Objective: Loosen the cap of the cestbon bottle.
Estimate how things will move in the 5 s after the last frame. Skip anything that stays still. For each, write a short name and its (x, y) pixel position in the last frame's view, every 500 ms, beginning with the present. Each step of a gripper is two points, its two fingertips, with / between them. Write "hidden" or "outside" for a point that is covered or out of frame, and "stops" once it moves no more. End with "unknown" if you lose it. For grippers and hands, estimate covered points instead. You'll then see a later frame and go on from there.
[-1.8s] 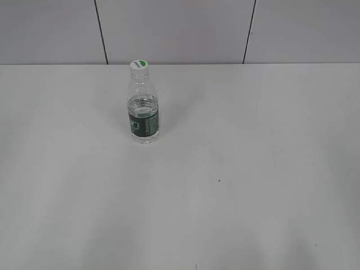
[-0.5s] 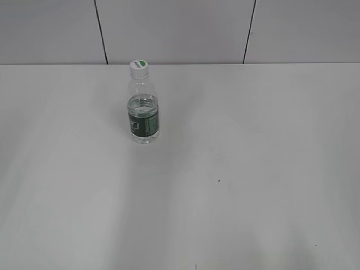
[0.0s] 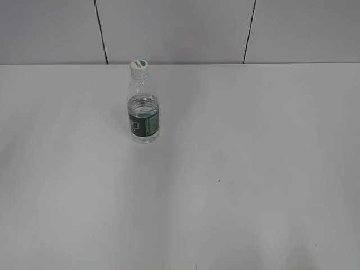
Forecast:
clear water bottle with green label: (143, 106) (143, 106) (143, 106) (143, 106) (143, 106) (143, 106) (143, 106) (143, 106) (143, 105) (151, 116) (164, 132)
white and green bottle cap: (139, 67) (139, 67) (139, 67) (139, 67) (139, 67) (139, 67) (139, 67) (139, 67) (139, 67) (149, 76) (166, 91)
robot's left gripper: outside (46, 31)/(74, 38) (98, 93)/(118, 102) (107, 116)/(129, 128) (121, 111)/(141, 123) (141, 109)/(160, 122) (144, 105)/(162, 116) (146, 99)/(164, 111) (150, 102)/(162, 110) (152, 103)/(164, 112) (176, 130)/(183, 144)

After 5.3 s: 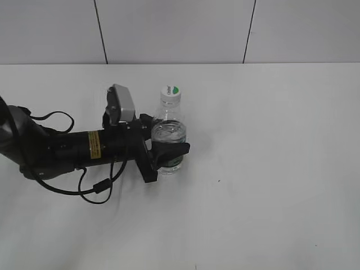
robot's right gripper: outside outside outside outside outside outside (309, 10)/(345, 12) (202, 50)/(236, 45) (168, 82)/(199, 75) (165, 100)/(194, 92) (166, 100)/(188, 95)

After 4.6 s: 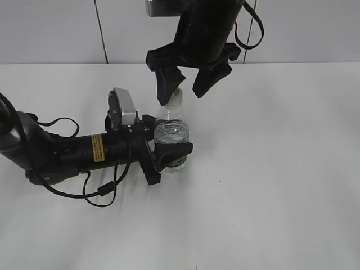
white and green bottle cap: (172, 94) (173, 94) (173, 94) (174, 93) (175, 79) hidden (303, 50) (303, 105) (294, 148) (287, 156) (287, 155)
robot's right gripper: (165, 100)/(194, 93) (168, 99)/(184, 96) (170, 101)/(182, 94) (177, 102)/(177, 90) (186, 99)/(176, 85) (185, 51)/(180, 34) (270, 26)/(286, 18) (309, 130)/(324, 127) (281, 159)/(294, 157) (279, 158)/(292, 155) (275, 159)/(298, 153)

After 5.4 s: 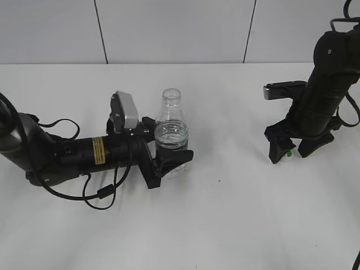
robot's left gripper: (182, 133)/(191, 151) (181, 126)/(192, 145) (182, 90)/(194, 105) (158, 46)/(178, 53) (49, 34)/(82, 32) (2, 74)/(37, 71) (8, 108)/(43, 107) outside/(29, 100) outside outside outside
robot's right gripper: (275, 160)/(299, 155) (276, 163)/(300, 157) (276, 164)/(300, 158) (282, 144)/(308, 139) (297, 123)/(327, 117) (304, 121)/(336, 116) (327, 119)/outside (328, 120)/outside (336, 119)/outside outside outside

